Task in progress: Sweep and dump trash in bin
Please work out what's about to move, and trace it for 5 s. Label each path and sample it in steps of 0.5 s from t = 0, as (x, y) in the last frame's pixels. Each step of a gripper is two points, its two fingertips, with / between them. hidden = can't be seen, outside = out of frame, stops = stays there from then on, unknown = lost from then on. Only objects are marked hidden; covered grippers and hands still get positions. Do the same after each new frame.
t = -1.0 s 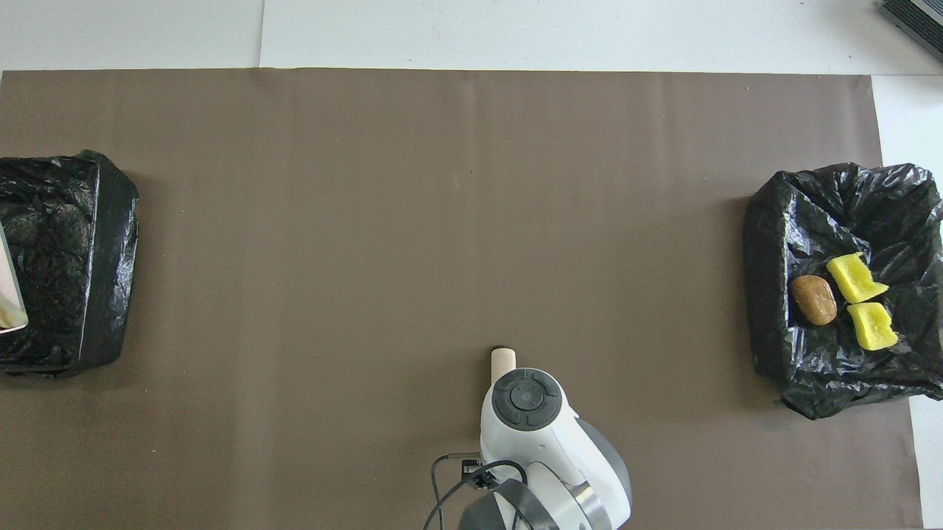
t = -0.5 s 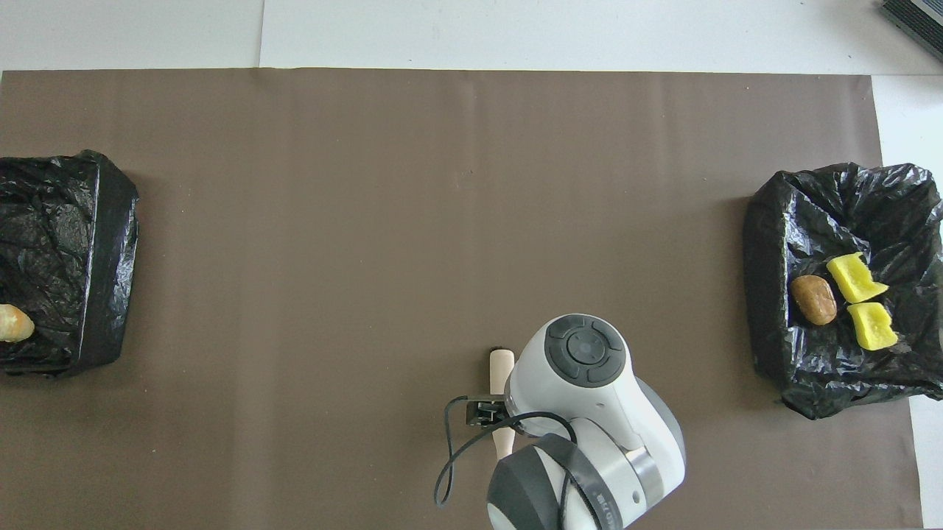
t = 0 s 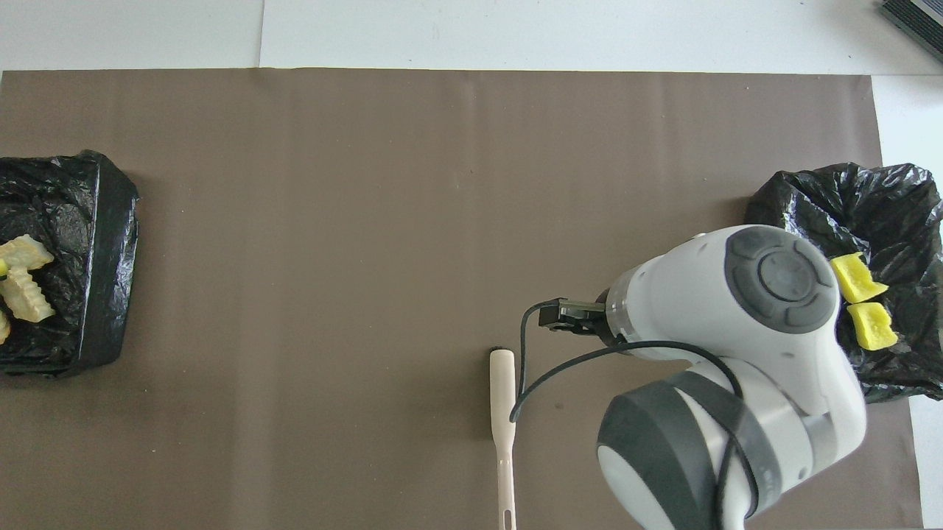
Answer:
beige dustpan: hidden (2, 280) (32, 213) (144, 174) (312, 183) (425, 193) (474, 199) (490, 203) stops
yellow scrap: (2, 268) (21, 271) (48, 271) (52, 271) hidden (52, 271) (52, 271) (52, 271) (52, 271) (52, 271) hidden
robot's left gripper: outside outside outside (89, 243)/(69, 227) (285, 255)/(264, 247) (429, 246)/(408, 244) (492, 250)/(472, 250) (502, 253)/(483, 253) (498, 255)/(479, 255) (482, 231)/(433, 230) (341, 226)/(276, 212)
robot's right gripper: (618, 336)/(552, 326) (723, 288)/(650, 279) (861, 267)/(779, 247) outside/(871, 253) (916, 271)/(832, 266) (883, 277)/(798, 278) outside/(864, 271) outside/(877, 268) stops

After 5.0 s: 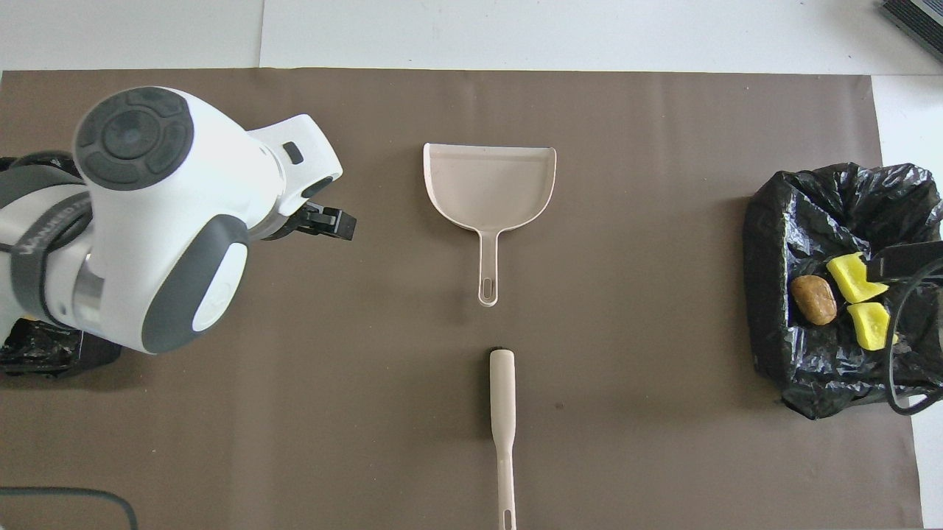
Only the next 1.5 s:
robot's left gripper: (341, 226)/(276, 212) (169, 231)/(87, 209) (86, 234)/outside (79, 254)/outside

